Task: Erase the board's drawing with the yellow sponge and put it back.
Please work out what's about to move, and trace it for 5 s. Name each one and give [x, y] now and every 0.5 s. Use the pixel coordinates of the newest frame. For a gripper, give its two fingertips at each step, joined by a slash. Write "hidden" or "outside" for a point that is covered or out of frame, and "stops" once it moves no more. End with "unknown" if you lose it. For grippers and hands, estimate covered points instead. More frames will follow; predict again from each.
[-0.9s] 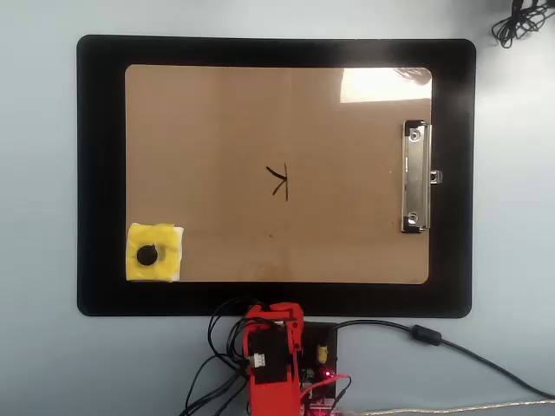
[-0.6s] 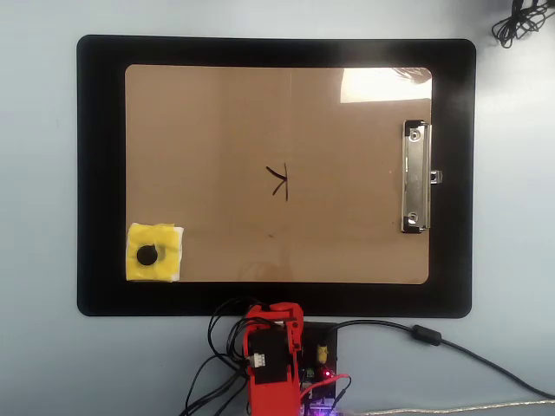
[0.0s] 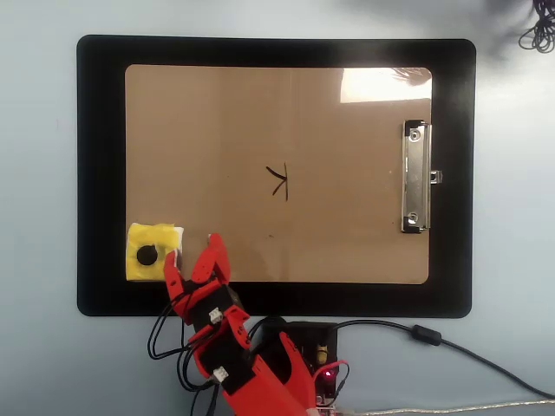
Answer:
yellow sponge with black knob: [154, 252] [154, 252] [154, 252] [155, 252] [193, 250] [261, 242] [280, 207] [285, 171] [291, 201] [291, 185] [284, 202]
red robot gripper: [175, 251]/[212, 235] [127, 266]/[157, 240] [128, 259]/[155, 232] [133, 251]/[149, 232] [172, 236]/[185, 226] [248, 219]/[263, 217] [271, 186]/[283, 184] [279, 150]/[291, 150] [286, 181]/[299, 181] [287, 166]/[300, 167] [281, 184]/[293, 185]

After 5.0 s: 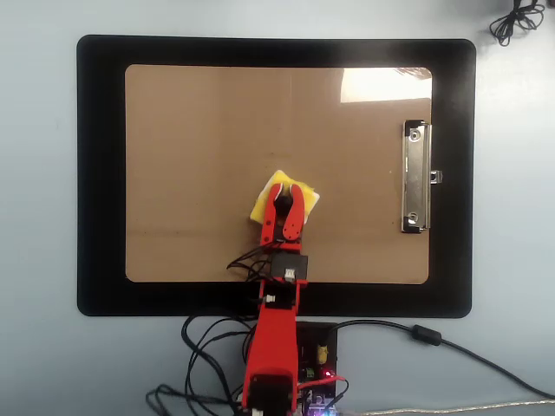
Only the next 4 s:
yellow sponge with black knob: [284, 202] [273, 165] [240, 210] [206, 228] [172, 246] [151, 257] stops
red robot gripper: [281, 184]/[293, 185] [268, 145]/[280, 145] [231, 191]/[244, 186] [189, 208]/[206, 199] [147, 226]/[168, 212] [148, 234]/[178, 220] [222, 249]/[253, 245] [274, 285]/[289, 286] [273, 302]/[284, 302]

